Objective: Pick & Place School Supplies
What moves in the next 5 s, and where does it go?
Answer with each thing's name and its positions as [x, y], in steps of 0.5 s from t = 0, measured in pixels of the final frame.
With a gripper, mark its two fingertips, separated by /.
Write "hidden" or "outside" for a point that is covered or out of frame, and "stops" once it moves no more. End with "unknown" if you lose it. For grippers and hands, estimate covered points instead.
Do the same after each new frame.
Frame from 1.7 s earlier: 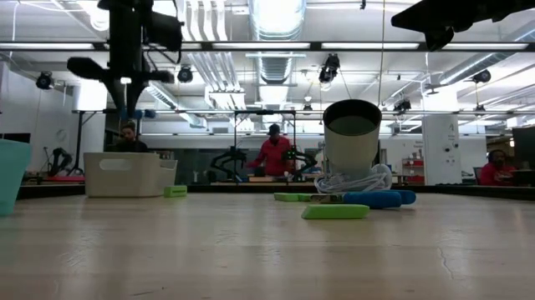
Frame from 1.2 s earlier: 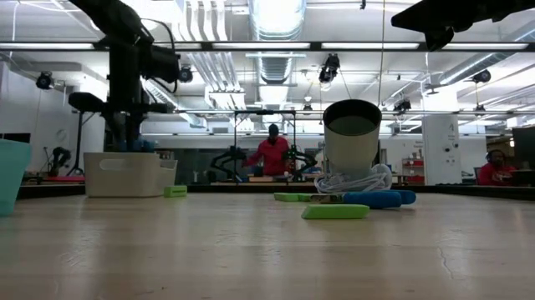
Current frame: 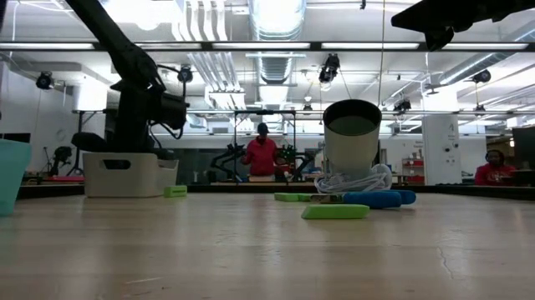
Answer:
robot's left gripper: [117, 187]/[121, 188] [113, 187]/[124, 189] [124, 175]/[137, 176] [137, 128]/[151, 128] [160, 86]/[171, 81] [178, 69]/[187, 63] [194, 86]/[206, 82] [226, 97]/[236, 90] [270, 71]/[277, 62] [274, 65]/[282, 54] [274, 65]/[282, 54]

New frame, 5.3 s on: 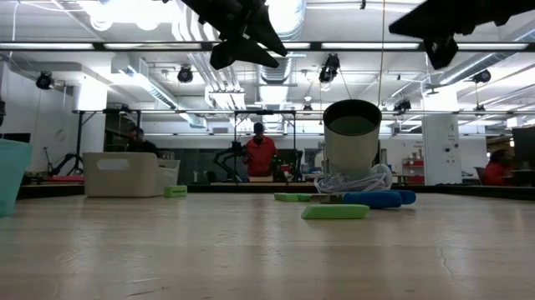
blue-handled pliers: [369, 199] [369, 199] [369, 199] [369, 199] [369, 199] [369, 199] [369, 199] [368, 199] [360, 189] [355, 152] [352, 84]
robot's right gripper: [389, 31]/[389, 31] [391, 83]/[391, 83] [390, 112]/[392, 113] [386, 133]/[395, 136] [391, 164]/[396, 165] [394, 183]/[398, 182] [384, 201]/[390, 199] [386, 203]/[389, 203] [380, 194]/[381, 194] [373, 162]/[374, 162] [368, 101]/[370, 102]

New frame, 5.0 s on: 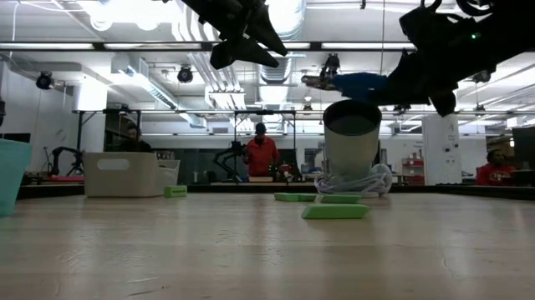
blue-handled pliers: [352, 84] [353, 74] [351, 66] [349, 61] [348, 61] [343, 43] [337, 41] [332, 38] [327, 34] [324, 31] [322, 28]
robot's left gripper: [274, 65]/[282, 54] [274, 65]/[282, 54] [274, 65]/[282, 54] [277, 61]/[287, 48] [281, 56]/[291, 41] [312, 36]/[319, 17] [322, 34]/[329, 15] [322, 35]/[329, 16] [321, 37]/[328, 18] [320, 41]/[327, 23] [320, 41]/[327, 23]
robot's right gripper: [368, 101]/[370, 102] [376, 85]/[377, 85] [372, 74]/[374, 75] [370, 68]/[372, 68] [368, 68]/[370, 68] [363, 53]/[365, 54] [351, 51]/[352, 52] [350, 49]/[352, 50] [350, 47]/[352, 48] [344, 42]/[345, 43] [339, 40]/[340, 41]

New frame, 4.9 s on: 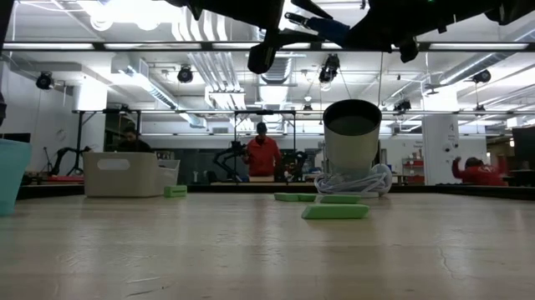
blue-handled pliers: [322, 28] [322, 28] [322, 30] [322, 33] [322, 32] [322, 32] [312, 38] [266, 40] [210, 40] [174, 46] [151, 66]
robot's left gripper: [320, 41]/[327, 23] [320, 38]/[326, 25] [321, 37]/[325, 26] [320, 39]/[324, 28] [320, 38]/[325, 28] [321, 38]/[325, 27] [308, 45]/[313, 35] [253, 40]/[259, 33] [176, 48]/[180, 44] [172, 47]/[175, 44] [146, 61]/[153, 59]
robot's right gripper: [339, 41]/[340, 42] [339, 40]/[340, 41] [339, 40]/[341, 42] [338, 39]/[344, 43] [336, 38]/[346, 44] [336, 38]/[346, 44] [340, 30]/[350, 36] [352, 29]/[360, 34] stops

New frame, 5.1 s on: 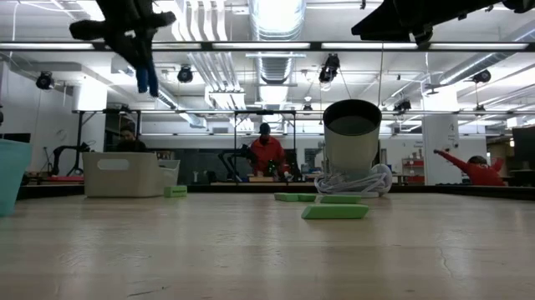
blue-handled pliers: [145, 70] [135, 115] [141, 141] [144, 158] hidden hidden hidden hidden [154, 162] stops
robot's left gripper: [143, 68]/[150, 67] [130, 110]/[138, 110] [139, 140]/[147, 141] [138, 161]/[146, 162] [137, 164]/[145, 165] [135, 164]/[148, 166] [138, 159]/[152, 161] [163, 126]/[174, 128] [195, 88]/[206, 86] [217, 69]/[224, 67] [187, 120]/[197, 123]

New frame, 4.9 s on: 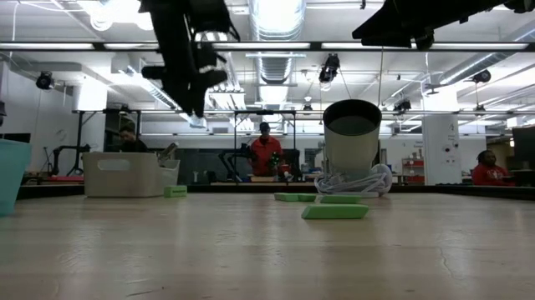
blue-handled pliers: [154, 162] [154, 162] [150, 163] [145, 165] [145, 165] [145, 165] [144, 165] [143, 165] [142, 164] [138, 161] [135, 160]
beige plastic basket: [130, 174] [130, 174] [126, 175] [121, 175] [120, 175] [120, 175] [119, 175] stops
robot's left gripper: [189, 111]/[199, 113] [178, 134]/[189, 137] [180, 137]/[190, 139] [171, 147]/[182, 150] [178, 140]/[189, 142] [173, 145]/[184, 147] [165, 145]/[175, 148] [167, 143]/[177, 147] [169, 149]/[179, 151] [156, 144]/[164, 149] [147, 127]/[154, 135]

